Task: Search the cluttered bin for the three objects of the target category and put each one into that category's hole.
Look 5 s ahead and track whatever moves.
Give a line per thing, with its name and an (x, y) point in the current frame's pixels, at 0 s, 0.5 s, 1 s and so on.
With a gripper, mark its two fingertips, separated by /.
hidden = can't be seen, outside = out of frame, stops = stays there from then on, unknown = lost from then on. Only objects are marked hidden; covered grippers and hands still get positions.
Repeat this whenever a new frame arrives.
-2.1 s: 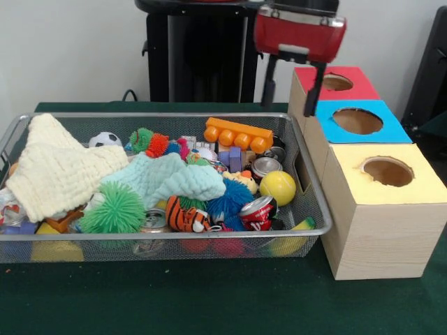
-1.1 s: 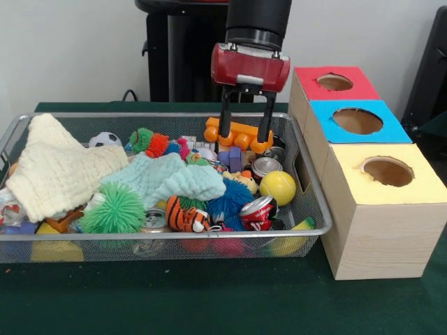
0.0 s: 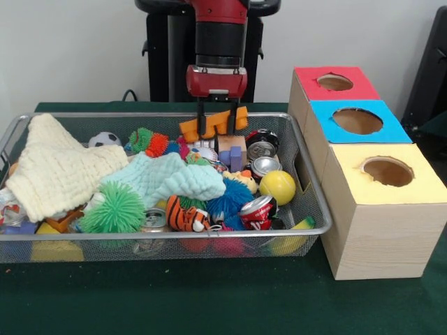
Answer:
light blue cloth: (164, 179) (164, 179) (164, 179) (164, 179) (164, 179) (164, 179) (164, 180) (163, 183) (159, 186) (146, 188) (142, 193)
gripper: (225, 135)/(204, 135) (221, 131)/(200, 132) (222, 132)/(201, 133) (225, 139)/(204, 141) (215, 145)/(194, 148) (214, 150)/(192, 154) (206, 161)/(182, 165) (193, 172)/(169, 175) (177, 179)/(151, 181) (152, 187)/(125, 188) (147, 190)/(120, 191)

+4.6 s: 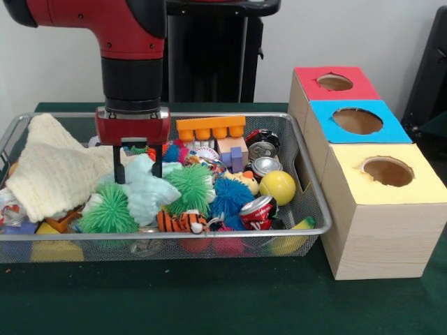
light blue cloth: (142, 188) (142, 194) (145, 198) (145, 196) (159, 190) (190, 163) (188, 152) (181, 155) (181, 153) (179, 151) (164, 143)
striped tiger toy: (182, 223) (184, 222) (185, 222) (182, 222) (189, 220) (207, 212) (216, 216) stops
green spiky ball with eyes: (189, 190) (190, 191) (191, 193) (186, 194) (198, 188) (219, 178) (214, 176) (207, 177) (208, 176) (206, 177) (196, 184)
gripper: (149, 187)/(122, 189) (149, 193)/(122, 194) (154, 210)/(141, 211) (138, 211)/(138, 211) (168, 194)/(168, 194) (211, 165)/(211, 165) (208, 157)/(207, 157) (198, 161)/(198, 161) (214, 163)/(191, 162) (213, 158)/(190, 157) (175, 115)/(151, 113)

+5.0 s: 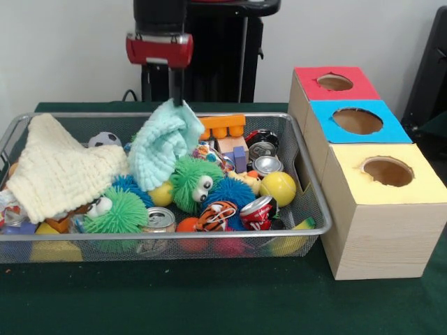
gripper: (175, 115)/(151, 113) (178, 57)/(153, 54) (194, 53)/(169, 51) (172, 71)/(149, 70) (155, 80)/(131, 79) (139, 98)/(116, 98) (127, 119)/(102, 119) (116, 135)/(90, 135) (104, 146)/(78, 146) (107, 148)/(81, 149) (104, 158)/(77, 159)

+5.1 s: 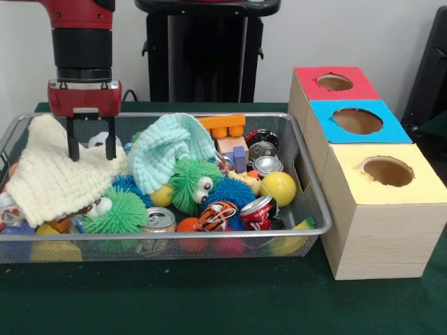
light blue cloth: (170, 149) (170, 149) (170, 149) (170, 149) (174, 148) (185, 146) (190, 142) (191, 142) hidden (203, 143) (205, 144)
cream cloth: (61, 172) (60, 177) (62, 179) (65, 178) (96, 167) (167, 145) (177, 134) (179, 133) (198, 133) (235, 128) (240, 127)
gripper: (104, 159)/(76, 160) (95, 181)/(67, 183) (85, 194)/(82, 195) (84, 197)/(84, 197) (121, 156)/(121, 156) (207, 114)/(207, 114) (201, 99)/(201, 99) (198, 99)/(198, 99) (238, 110)/(238, 110) (285, 113)/(285, 113) (291, 114)/(291, 114)

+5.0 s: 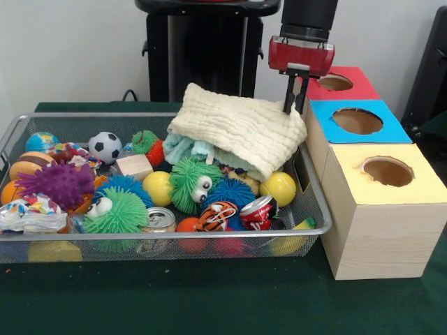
cream cloth: (240, 127) (226, 136) stops
gripper: (291, 114)/(291, 114) (266, 123)/(266, 123) (266, 127)/(243, 122) (270, 124)/(247, 119) (277, 92)/(253, 88) (264, 43)/(240, 40) (217, 46)/(193, 43) (209, 70)/(186, 68) (205, 82)/(183, 81) (159, 81)/(137, 81) (169, 88)/(147, 89)

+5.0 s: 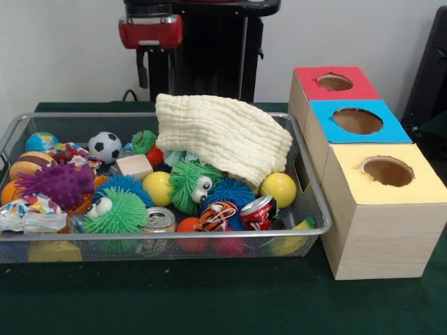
gripper: (166, 87)/(144, 87) (210, 108)/(187, 111) (192, 116)/(170, 118) (179, 115)/(157, 116) (174, 114)/(151, 115) (166, 114)/(144, 116) (160, 122)/(137, 124) (152, 133)/(129, 135) (145, 140)/(122, 142) (144, 146)/(121, 148) (137, 161)/(113, 163)

